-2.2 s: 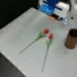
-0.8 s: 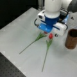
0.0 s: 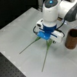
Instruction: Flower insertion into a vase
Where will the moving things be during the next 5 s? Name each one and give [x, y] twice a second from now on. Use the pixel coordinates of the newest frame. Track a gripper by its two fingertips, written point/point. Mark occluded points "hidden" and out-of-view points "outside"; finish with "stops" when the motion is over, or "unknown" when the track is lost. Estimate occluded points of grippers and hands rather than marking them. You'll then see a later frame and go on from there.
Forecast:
red tulip with green stem: [47, 52] [47, 52] [47, 52] [47, 52] [47, 52] [47, 52] [47, 51] [47, 49] [46, 47] [49, 36] [51, 30]
gripper: [44, 38]/[53, 42] [44, 42]/[53, 46] [44, 45]/[52, 50] [44, 47]/[52, 51] [44, 47]/[52, 52] [44, 48]/[50, 53] [45, 50]/[47, 51] [46, 51]/[47, 51] [48, 47]/[48, 47] [50, 36]/[50, 36] [52, 30]/[52, 30]

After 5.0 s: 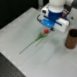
red tulip with green stem: [51, 30] [54, 23] [59, 19] [66, 16] [72, 20] hidden hidden hidden [76, 29] [76, 30] [76, 32]
gripper: [52, 30]/[52, 30] [54, 23]/[55, 23] [57, 19]/[57, 19] [68, 15]/[69, 15] outside outside outside outside outside outside outside

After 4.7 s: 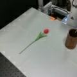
red tulip with green stem: [76, 31] [76, 32] [76, 33] [76, 30] [75, 28] [75, 25] [74, 24] [74, 22] [73, 22] [72, 21] [72, 21]
gripper: outside outside outside outside outside [76, 25]/outside [74, 29]/[75, 29] [68, 27]/[75, 31] [64, 25]/[73, 31] [57, 24]/[67, 31] [50, 26]/[59, 33]

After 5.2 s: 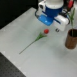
red tulip with green stem: [34, 41] [34, 41] [34, 41] [34, 41] [34, 41] [34, 41] [34, 41] [34, 41] [35, 42] [36, 43] [36, 43]
gripper: [47, 24]/[56, 30] [39, 20]/[48, 26] [33, 20]/[41, 24] [34, 24]/[41, 29] [32, 31]/[39, 36] [32, 36]/[38, 41] [32, 39]/[38, 44] [31, 39]/[38, 44] [33, 41]/[38, 44] [36, 43]/[36, 44] [36, 43]/[36, 43]

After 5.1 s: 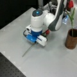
red tulip with green stem: [72, 21] [72, 21] [72, 21] [72, 21] [72, 21] [72, 21] [75, 21] stops
red tulip with green stem: [36, 43] [38, 38] [40, 33] [43, 29] [46, 26] [51, 25] [60, 24] [69, 27] [74, 27] [75, 26] [75, 26]
gripper: [36, 43]/[36, 43] [37, 37]/[37, 37] [40, 33]/[40, 33] [43, 28]/[44, 28] [44, 27]/[45, 28] [52, 25]/[52, 26] [62, 23]/[62, 24] [76, 22]/[76, 23] outside outside outside

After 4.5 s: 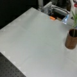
red tulip with green stem: [75, 21] [74, 21] [74, 21] [73, 22] [74, 22] [73, 22] [72, 21] [72, 21] [71, 22] [71, 22] [71, 22]
red tulip with green stem: [75, 26] [75, 26] [75, 26] [75, 28] [75, 31] [76, 33] [75, 33] [75, 31] [75, 28] [75, 26] [75, 26]
gripper: outside outside outside outside outside outside outside outside outside [76, 25]/[76, 25] [76, 26]/[76, 26]

